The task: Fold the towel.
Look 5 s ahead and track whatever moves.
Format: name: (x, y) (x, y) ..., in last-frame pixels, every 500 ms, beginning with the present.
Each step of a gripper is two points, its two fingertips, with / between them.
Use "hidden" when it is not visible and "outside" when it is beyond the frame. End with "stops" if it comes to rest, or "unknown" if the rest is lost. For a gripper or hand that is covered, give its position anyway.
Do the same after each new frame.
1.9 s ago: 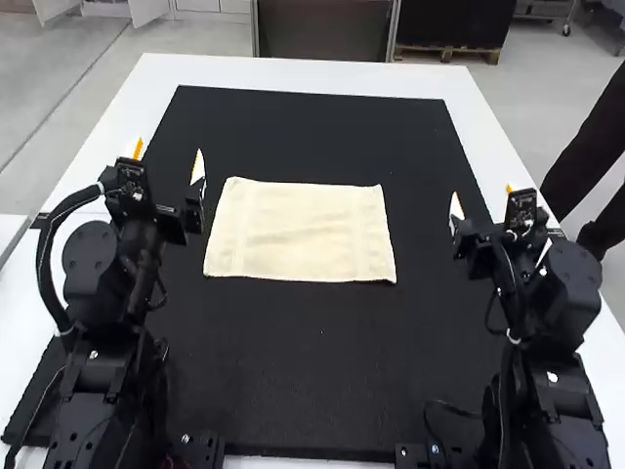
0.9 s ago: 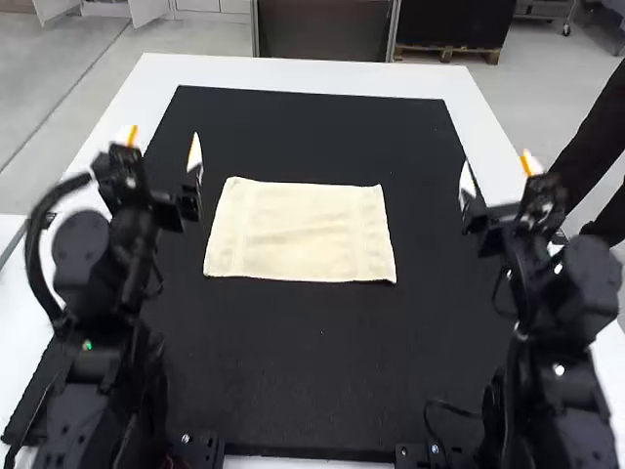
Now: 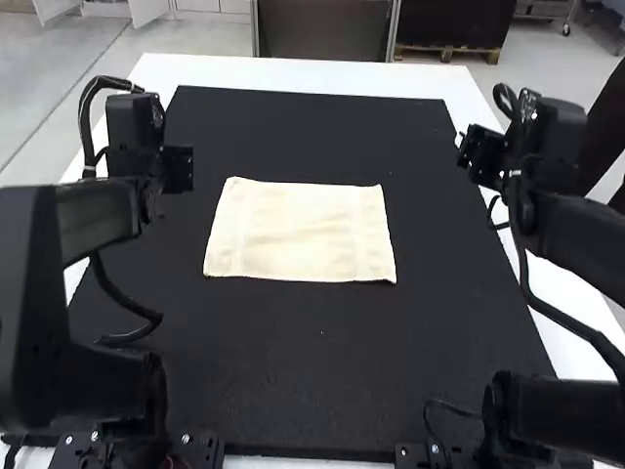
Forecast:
robot's left gripper: (141, 154)/(186, 151) (164, 178)/(207, 182) (195, 174)/(231, 176) (199, 187)/(234, 187) (198, 189)/(232, 189) (196, 194)/(230, 194) (200, 201)/(233, 200) (202, 194)/(234, 193) (204, 193)/(232, 193) (208, 193)/(229, 193) (223, 193)/(224, 193)
robot's right gripper: (461, 130)/(503, 139) (466, 161)/(509, 164) (401, 181)/(435, 179) (390, 183)/(421, 181) (375, 180)/(403, 177) (365, 195)/(392, 191) (364, 198)/(391, 195) (363, 196)/(390, 193) (366, 194)/(388, 192) (369, 194)/(387, 193) (377, 195)/(378, 195)

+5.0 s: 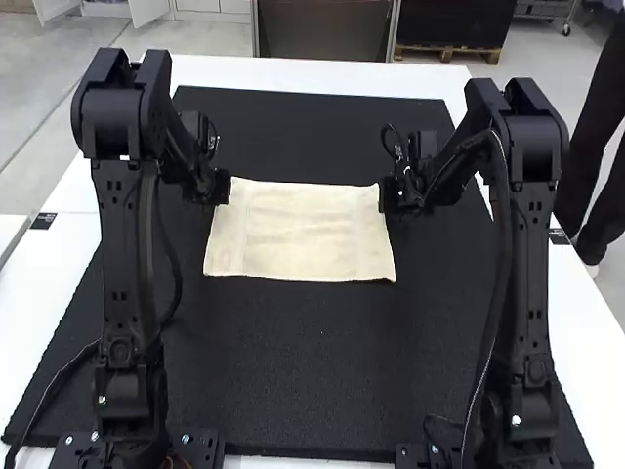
cream towel: (301, 231) (301, 231) (299, 232) (298, 233) (299, 228) (299, 233) (299, 240) (299, 246) (299, 249) (299, 253) (299, 255)
robot's left gripper: (223, 193)/(224, 193) (224, 193)/(224, 193) (219, 185)/(219, 185) (218, 183)/(218, 183) (216, 173)/(216, 173) (208, 183)/(208, 183) (206, 194)/(206, 194) (207, 217)/(207, 217) (207, 237)/(207, 237) (200, 239)/(211, 238) (184, 240)/(216, 237)
robot's right gripper: (377, 195)/(378, 195) (378, 196)/(378, 196) (376, 199)/(376, 199) (382, 189)/(382, 189) (394, 173)/(394, 173) (394, 189)/(394, 189) (394, 204)/(394, 204) (394, 220)/(394, 220) (393, 237)/(393, 237) (387, 243)/(399, 244) (382, 245)/(403, 246)

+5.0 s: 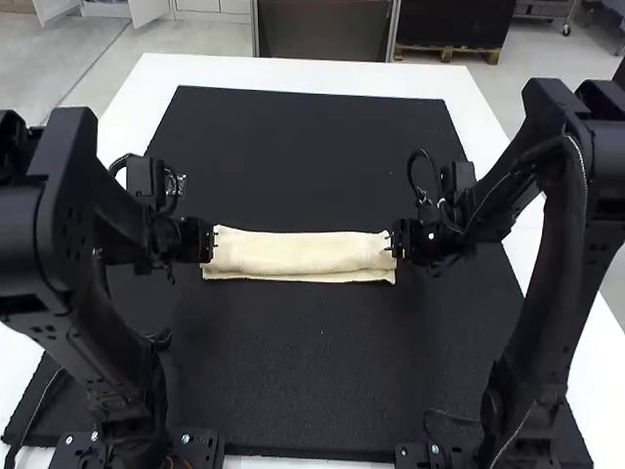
cream towel: (299, 255) (299, 255) (298, 255) (297, 253) (289, 250) (274, 250) (265, 248) (258, 247) (252, 248) (246, 250) (242, 254)
robot's left gripper: (184, 240)/(216, 237) (168, 231)/(206, 225) (165, 224)/(204, 218) (143, 220)/(184, 210) (139, 220)/(180, 208) (139, 218)/(180, 207) (139, 217)/(180, 206) (140, 217)/(181, 206) (139, 211)/(181, 200) stops
robot's right gripper: (382, 245)/(403, 246) (374, 245)/(393, 245) (381, 252)/(381, 252) (381, 235)/(381, 235) (354, 221)/(354, 221) (314, 220)/(314, 220) (279, 223)/(279, 223) (260, 219)/(260, 219) (240, 223)/(240, 223) (227, 228)/(227, 228) (217, 226)/(221, 224)

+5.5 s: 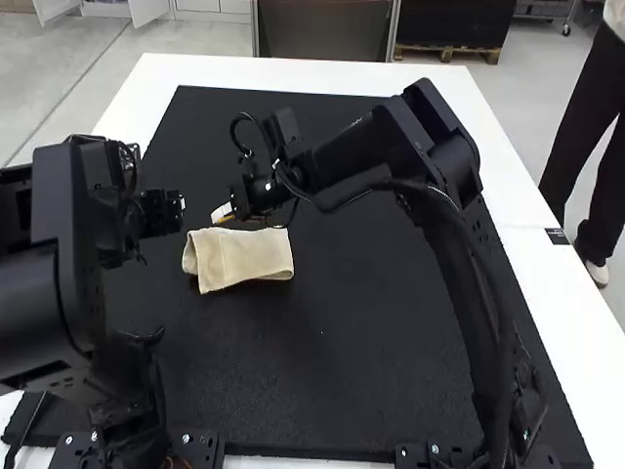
robot's left gripper: (139, 208)/(180, 198) (139, 207)/(180, 197) (139, 207)/(180, 197) (139, 205)/(180, 195) (138, 202)/(180, 193) (138, 201)/(180, 191) (139, 200)/(181, 191) (140, 200)/(181, 190) (139, 188)/(180, 179) (140, 117)/(182, 109) (148, 35)/(195, 27)
robot's right gripper: (212, 214)/(216, 213) (230, 228)/(230, 228) (219, 238)/(219, 238) (215, 247)/(215, 247) (212, 251)/(212, 251) (210, 255)/(210, 255) (211, 245)/(211, 245) (211, 237)/(211, 237) (220, 143)/(220, 143) (279, 22)/(279, 22) outside

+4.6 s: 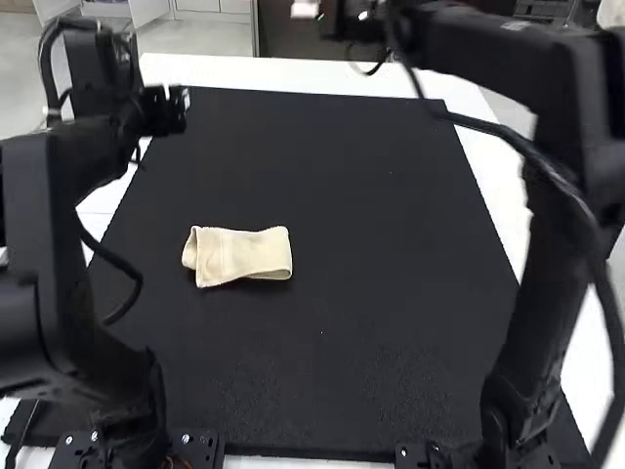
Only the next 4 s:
robot's left gripper: (143, 98)/(186, 90) (142, 29)/(191, 19) outside outside (80, 36)/(147, 27) (78, 41)/(146, 45) (115, 111)/(171, 113) (140, 171)/(191, 167) (148, 202)/(196, 197)
robot's right gripper: outside outside outside outside (560, 14)/(560, 14) (536, 63)/(605, 63) (487, 138)/(546, 132) (454, 206)/(502, 201) (449, 223)/(496, 216)

